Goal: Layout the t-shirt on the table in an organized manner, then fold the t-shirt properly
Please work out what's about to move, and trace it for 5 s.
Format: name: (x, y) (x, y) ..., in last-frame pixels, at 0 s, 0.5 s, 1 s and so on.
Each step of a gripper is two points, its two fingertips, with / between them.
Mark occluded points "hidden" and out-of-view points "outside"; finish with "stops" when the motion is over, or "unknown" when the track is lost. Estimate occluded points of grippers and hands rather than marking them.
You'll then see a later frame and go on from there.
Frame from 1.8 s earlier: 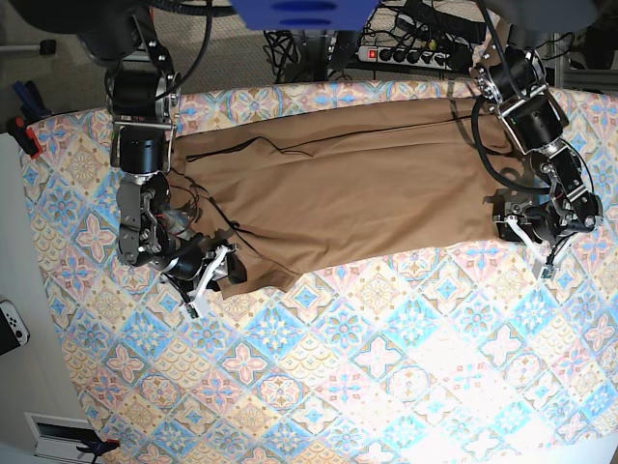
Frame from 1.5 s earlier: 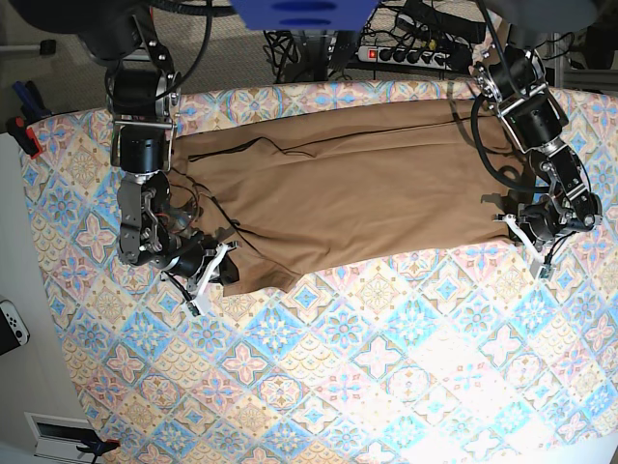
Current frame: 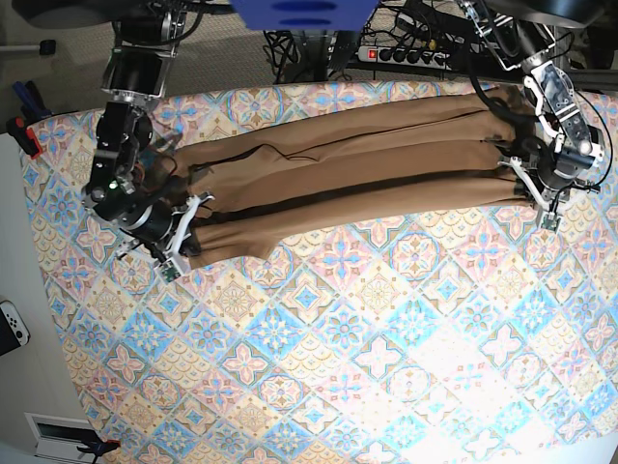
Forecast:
brown t-shirt: (341, 171) (338, 163) (323, 156) (319, 156) (315, 155) (312, 154) (312, 154) (315, 153) (315, 159) (320, 162) (320, 163)
robot's left gripper: (535, 205)/(534, 205) (536, 195)/(534, 194) (532, 173)/(530, 172) (529, 162)/(528, 161) (516, 142)/(515, 142) (529, 138)/(492, 126) (519, 137)/(481, 128) (503, 130)/(476, 123) (484, 158)/(479, 157) (525, 162)/(520, 161) (525, 166)/(520, 164)
robot's right gripper: (186, 240)/(186, 240) (174, 214)/(174, 214) (153, 174)/(153, 174) (154, 181)/(154, 181) (156, 176)/(156, 176) (160, 169)/(150, 172) (171, 169)/(161, 172) stops

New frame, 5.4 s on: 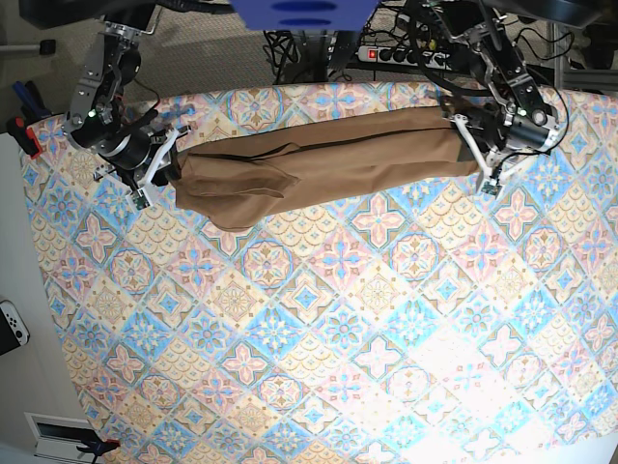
brown t-shirt: (316, 163) (306, 166) (294, 170) (285, 177) (282, 179) (282, 179) (282, 179) (282, 179) (274, 182) (265, 185) (251, 197)
robot's left gripper: (484, 157)/(479, 155) (442, 174)/(436, 173) (395, 208)/(390, 205) (365, 203)/(360, 200) (332, 202)/(327, 199) (322, 213)/(305, 201) (309, 238)/(283, 217) (382, 221)/(382, 221) (370, 210)/(370, 210) (351, 167)/(351, 167) (316, 195)/(316, 195)
robot's right gripper: (170, 165)/(160, 168) (174, 162)/(164, 165) (181, 151)/(172, 154) (180, 168)/(171, 171) (180, 170)/(171, 173) (180, 169)/(171, 172) (180, 169)/(171, 172) (180, 169)/(171, 172) (188, 169)/(179, 172) (187, 169)/(178, 172) (165, 174)/(155, 176)

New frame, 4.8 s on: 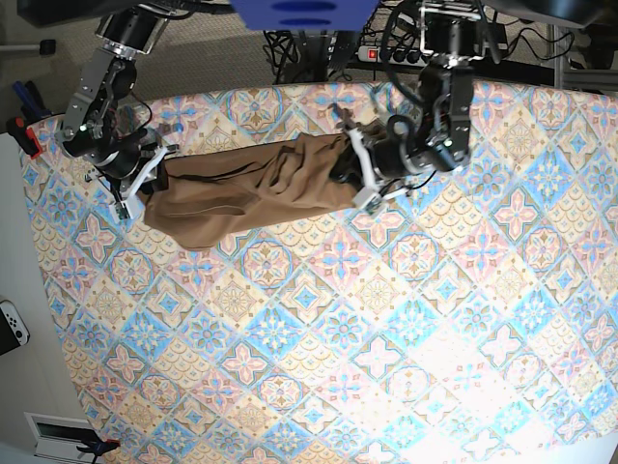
brown t-shirt: (259, 188) (247, 201) (246, 202) (246, 202) (247, 202) (250, 202) (254, 204) (249, 215) (244, 223) (259, 227) (270, 230)
robot's left gripper: (325, 181)/(325, 181) (317, 206)/(317, 206) (320, 203)/(320, 203) (320, 203)/(320, 203) (320, 203)/(320, 203) (321, 203)/(321, 203) (319, 203)/(319, 203) (289, 212)/(289, 212) (317, 242)/(317, 242) (342, 207)/(342, 207) (320, 211)/(320, 211)
robot's right gripper: (163, 174)/(153, 176) (145, 188)/(135, 189) (157, 207)/(123, 208) (149, 214)/(122, 209) (151, 189)/(122, 185) (174, 194)/(144, 194) (172, 191)/(169, 191) (153, 219)/(150, 218) (145, 239)/(142, 239) (174, 263)/(171, 263) (218, 265)/(215, 266)

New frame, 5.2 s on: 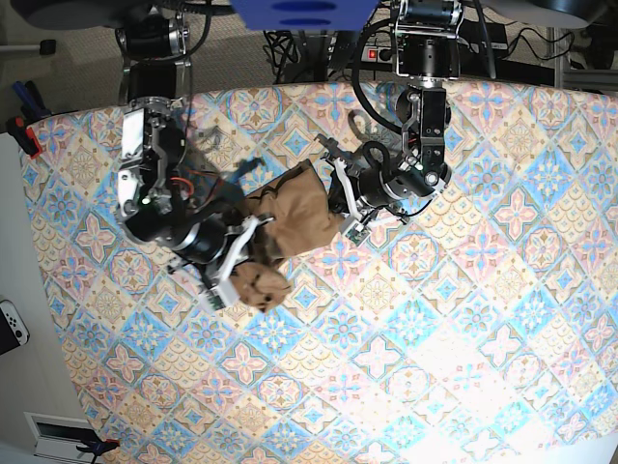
brown t-shirt: (273, 230) (283, 225) (282, 223) (287, 223) (292, 222) (293, 221) (293, 221) (302, 216) (305, 212) stops
robot's left gripper: (320, 211)/(320, 211) (316, 211)/(316, 211) (316, 211)/(316, 211) (327, 207)/(327, 207) (340, 197)/(340, 197) (374, 205)/(374, 205) (407, 212)/(407, 212) (406, 210)/(406, 210) (406, 210)/(406, 210) (354, 241)/(354, 241) (344, 233)/(344, 233)
robot's right gripper: (251, 254)/(247, 255) (285, 229)/(282, 230) (307, 199)/(287, 209) (339, 196)/(319, 212) (336, 190)/(316, 206) (310, 200)/(289, 214) (316, 193)/(284, 214) (357, 184)/(319, 220) (369, 176)/(333, 214) (300, 233)/(300, 233) (279, 235)/(279, 235)

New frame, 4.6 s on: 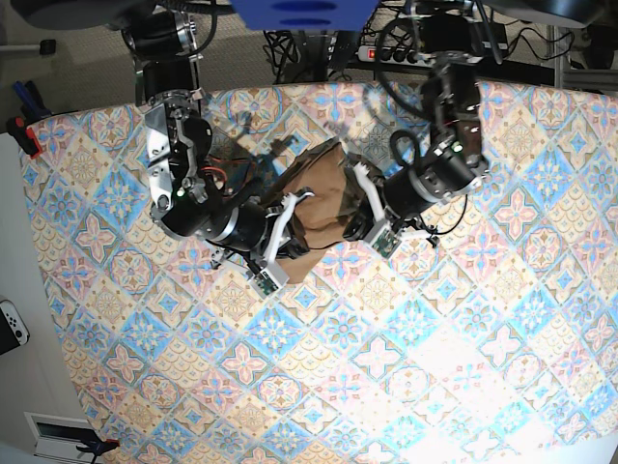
brown t-shirt: (307, 211) (307, 211) (310, 211) (312, 208) (313, 205) (312, 206) (308, 212) (336, 228) (338, 240) (332, 244) (333, 246)
robot's left gripper: (346, 243)/(346, 243) (340, 234)/(340, 234) (334, 229)/(334, 229) (344, 231)/(344, 231) (394, 240)/(394, 240) (347, 212)/(347, 212) (282, 190)/(282, 190) (351, 209)/(351, 209) (369, 257)/(369, 257) (362, 279)/(362, 279) (378, 296)/(378, 296)
robot's right gripper: (291, 237)/(291, 237) (279, 228)/(279, 228) (282, 212)/(282, 212) (283, 213)/(283, 213) (282, 206)/(282, 206) (280, 236)/(280, 236) (201, 246)/(201, 246) (202, 250)/(202, 250) (202, 245)/(202, 245) (204, 232)/(204, 232) (204, 232)/(204, 232)

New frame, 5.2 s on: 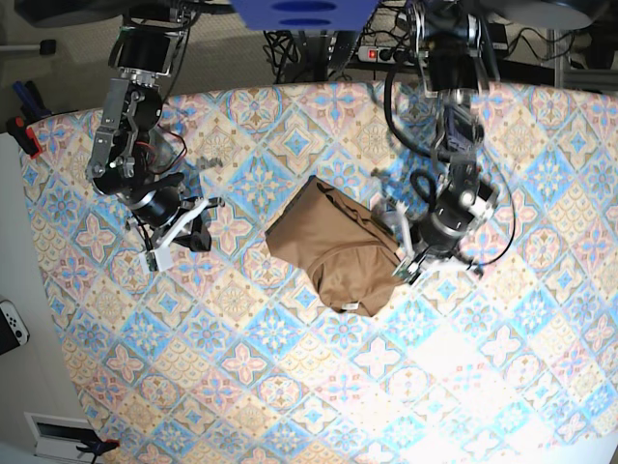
brown t-shirt: (335, 246) (327, 252) (319, 258) (313, 262) stops
robot's left gripper: (407, 270)/(407, 270) (408, 228)/(408, 228) (362, 279)/(362, 279) (380, 278)/(380, 278) (430, 239)/(430, 239) (408, 168)/(408, 168) (405, 124)/(405, 124) (403, 92)/(403, 92) (384, 37)/(384, 37) (414, 35)/(414, 35) (417, 40)/(417, 40)
robot's right gripper: (204, 233)/(204, 233) (204, 233)/(204, 233) (203, 231)/(203, 231) (201, 224)/(201, 224) (144, 167)/(144, 167) (132, 131)/(132, 131) (128, 96)/(128, 96) (117, 70)/(117, 70) (137, 25)/(137, 25) (151, 15)/(151, 15) (184, 2)/(184, 2)

